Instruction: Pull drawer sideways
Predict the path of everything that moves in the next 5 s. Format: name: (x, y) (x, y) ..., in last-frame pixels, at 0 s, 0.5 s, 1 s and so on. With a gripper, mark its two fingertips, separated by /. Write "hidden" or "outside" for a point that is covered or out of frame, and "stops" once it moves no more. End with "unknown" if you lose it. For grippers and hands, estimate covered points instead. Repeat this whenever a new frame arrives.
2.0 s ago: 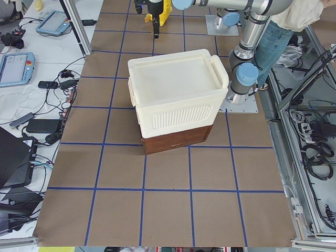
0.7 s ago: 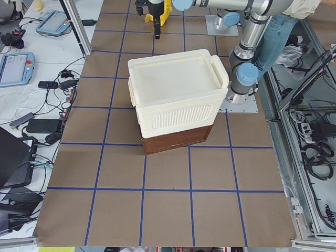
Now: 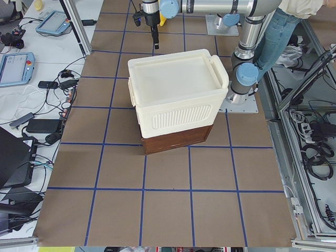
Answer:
black robot gripper: (157, 49)/(156, 46) (157, 59)/(157, 56) (157, 70)/(157, 66) (158, 76)/(157, 72) (158, 80)/(157, 76) (158, 83)/(157, 80) (158, 85)/(157, 81) (157, 86)/(157, 83) stops

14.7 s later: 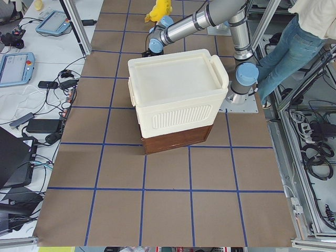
black robot gripper: (159, 77)/(159, 75) (159, 77)/(158, 74) (158, 77)/(158, 73) (158, 77)/(158, 73) (158, 76)/(158, 73) (159, 75)/(158, 72) (159, 74)/(158, 70) (159, 73)/(159, 69) (158, 62)/(157, 58) (159, 48)/(158, 45) (161, 40)/(161, 37)

